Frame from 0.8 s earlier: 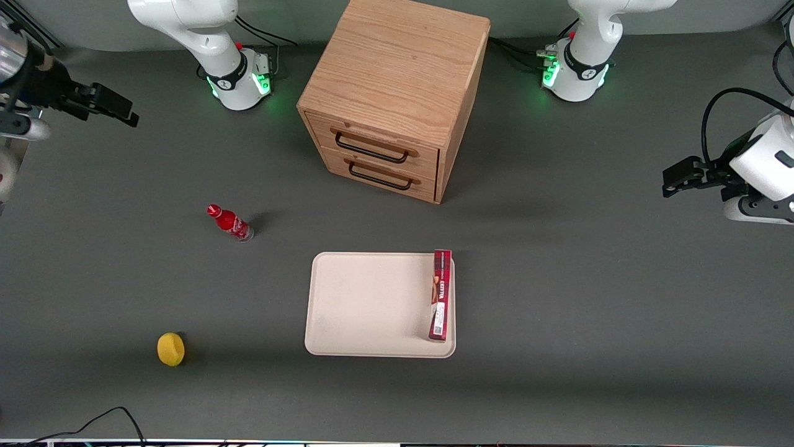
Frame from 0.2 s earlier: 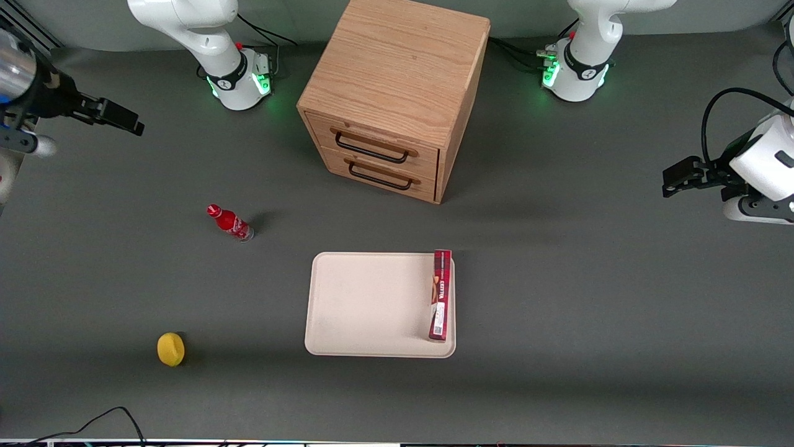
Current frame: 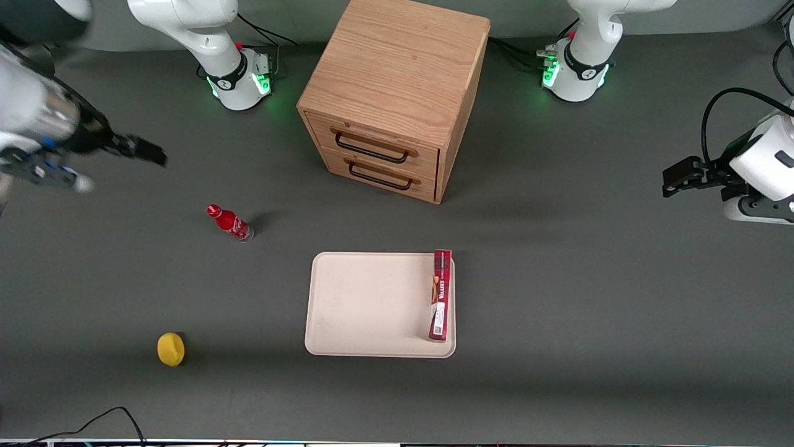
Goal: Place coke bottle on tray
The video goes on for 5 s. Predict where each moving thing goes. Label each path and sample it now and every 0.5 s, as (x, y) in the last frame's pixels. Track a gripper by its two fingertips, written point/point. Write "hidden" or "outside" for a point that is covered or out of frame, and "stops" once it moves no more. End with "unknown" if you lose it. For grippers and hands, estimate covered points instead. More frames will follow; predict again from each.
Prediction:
red coke bottle: (231, 223) (231, 223) (231, 223) (228, 219) (204, 202) (230, 233) (280, 288) (309, 320) (318, 328) stops
gripper: (122, 150)/(163, 160) (193, 208)/(225, 216) (209, 213)/(233, 219) (219, 214)/(231, 216) (171, 186)/(187, 189) (203, 208)/(219, 214) (262, 286)/(274, 296) (301, 311)/(312, 321) (298, 310)/(317, 328) (208, 233)/(252, 252) (108, 141)/(156, 152)

